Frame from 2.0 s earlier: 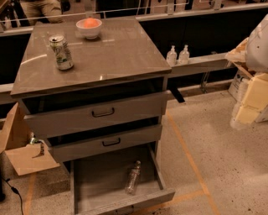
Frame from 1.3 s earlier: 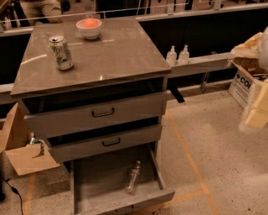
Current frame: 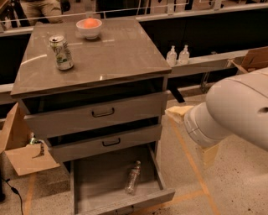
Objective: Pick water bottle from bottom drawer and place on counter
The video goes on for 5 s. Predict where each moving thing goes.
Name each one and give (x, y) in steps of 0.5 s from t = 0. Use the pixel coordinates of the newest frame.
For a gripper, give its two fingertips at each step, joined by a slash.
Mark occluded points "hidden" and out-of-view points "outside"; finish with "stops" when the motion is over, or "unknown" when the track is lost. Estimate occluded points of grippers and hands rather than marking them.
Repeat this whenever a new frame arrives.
robot gripper with yellow fingers: (166, 111)/(206, 168) (161, 114)/(202, 168) (149, 124)/(191, 170) (138, 136)/(178, 171) (128, 148)/(165, 173) (123, 155)/(159, 176) (122, 159)/(155, 178) (122, 159)/(155, 177) (124, 159)/(155, 174) (122, 160)/(153, 173) (120, 162)/(151, 174)

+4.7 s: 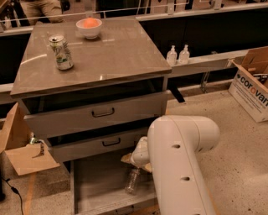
clear plastic water bottle: (134, 178) (134, 178) (134, 178) (134, 178) (134, 178) (133, 177) (131, 177) (135, 172) (141, 166) (147, 171) (156, 189)
robot gripper with yellow fingers: (121, 160)/(152, 173) (120, 163)/(150, 174) (119, 166)/(148, 176) (121, 167)/(147, 176) (123, 169)/(145, 175) (125, 169)/(141, 174) (127, 170)/(137, 174) (130, 165)/(140, 169) (136, 160)/(146, 163) (142, 163)/(153, 167) (151, 178)/(162, 182)

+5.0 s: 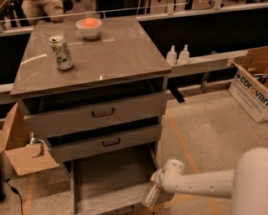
clear plastic water bottle: (156, 189) (152, 201) (150, 202) (148, 199) (146, 195) (150, 189) (152, 181) (151, 169) (149, 158) (148, 148) (149, 131)
robot gripper with yellow fingers: (151, 178)/(162, 182) (150, 189)/(162, 192) (148, 190)/(161, 193) (146, 185)/(160, 189) (143, 181)/(158, 185) (146, 175)/(162, 179) (146, 167)/(164, 170) (144, 157)/(163, 157) (142, 146)/(161, 146) (142, 136)/(161, 136) (142, 119)/(163, 119)

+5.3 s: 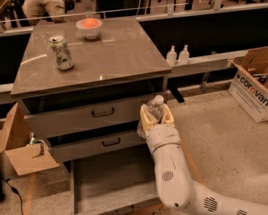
clear plastic water bottle: (150, 118) (154, 97) (155, 81) (147, 66) (136, 50) (126, 42) (118, 37) (112, 34) (108, 32) (106, 36) (107, 40)
robot gripper with yellow fingers: (143, 105)/(165, 105) (146, 84)/(169, 83) (145, 68)/(171, 66) (136, 53)/(162, 49) (124, 38)/(149, 31) (113, 31)/(138, 23) (105, 28)/(128, 18) (99, 26)/(122, 15) (95, 25)/(117, 14) (94, 29)/(115, 18) (94, 33)/(114, 22)

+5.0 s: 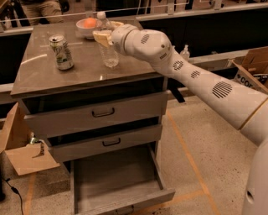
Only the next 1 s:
robot gripper with yellow fingers: (94, 33)/(114, 22) (95, 37)/(118, 24) (92, 45)/(124, 25)

